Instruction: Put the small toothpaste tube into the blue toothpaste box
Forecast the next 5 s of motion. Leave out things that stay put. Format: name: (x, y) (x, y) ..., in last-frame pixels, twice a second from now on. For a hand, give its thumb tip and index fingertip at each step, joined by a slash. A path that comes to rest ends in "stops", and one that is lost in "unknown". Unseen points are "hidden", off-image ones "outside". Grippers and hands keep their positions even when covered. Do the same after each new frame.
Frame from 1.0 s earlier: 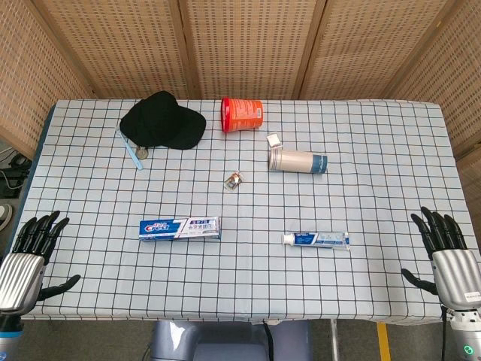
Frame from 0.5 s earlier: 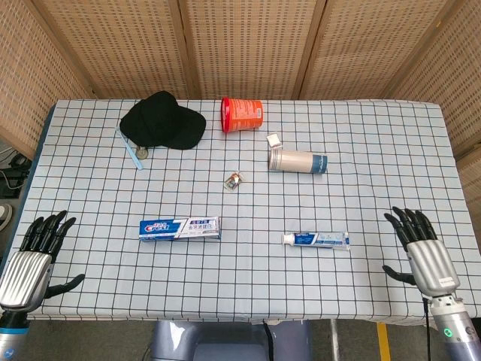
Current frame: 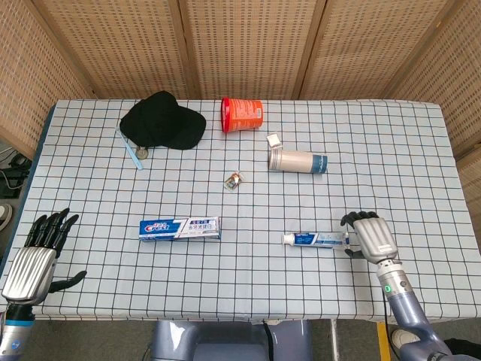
small toothpaste tube: (316, 240) (316, 240) (316, 240) (315, 239) (319, 239) (325, 239) (328, 238) (331, 237) (329, 226) (332, 205) (325, 195)
blue toothpaste box: (180, 229) (180, 229) (180, 229) (180, 229) (180, 229) (180, 229) (180, 229) (182, 227) (191, 218) (203, 213) (210, 210)
left hand: (86, 272)/(78, 215) (86, 270)/(79, 214) (86, 269)/(79, 213) (90, 269)/(84, 213) (114, 259)/(117, 204) (149, 246)/(162, 197) (160, 243)/(173, 204) (169, 241)/(176, 214) (183, 234)/(185, 207) (196, 230)/(197, 202) (204, 226)/(206, 199)
right hand: (346, 250)/(342, 224) (328, 253)/(324, 229) (326, 251)/(323, 231) (325, 250)/(324, 233) (329, 250)/(329, 234) (334, 251)/(335, 235) (337, 250)/(340, 234) (339, 248)/(342, 232) (337, 239)/(340, 222) (343, 219)/(346, 200) (336, 210)/(337, 189)

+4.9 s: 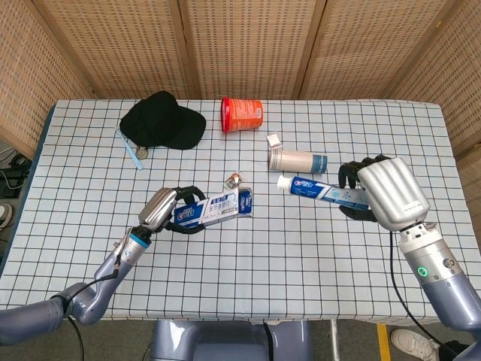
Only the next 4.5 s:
small toothpaste tube: (329, 193) (310, 205) (302, 210) (282, 215) hidden hidden hidden hidden hidden hidden
blue toothpaste box: (210, 210) (213, 208) (217, 212) (228, 217) (238, 220) (242, 213) (236, 209) (214, 217) (191, 223) (187, 230)
left hand: (204, 226)/(205, 199) (207, 224)/(209, 197) (210, 228)/(213, 202) (220, 232)/(223, 205) (229, 236)/(232, 209) (233, 233)/(233, 204) (228, 229)/(227, 199) (200, 233)/(204, 206) (177, 236)/(182, 212) (174, 242)/(185, 199)
right hand: (340, 208)/(342, 187) (320, 218)/(319, 198) (313, 222)/(310, 202) (302, 226)/(290, 202) (290, 226)/(264, 186) (311, 206)/(277, 143) (355, 190)/(338, 121) (376, 209)/(371, 147) (381, 231)/(377, 175) (381, 237)/(377, 182)

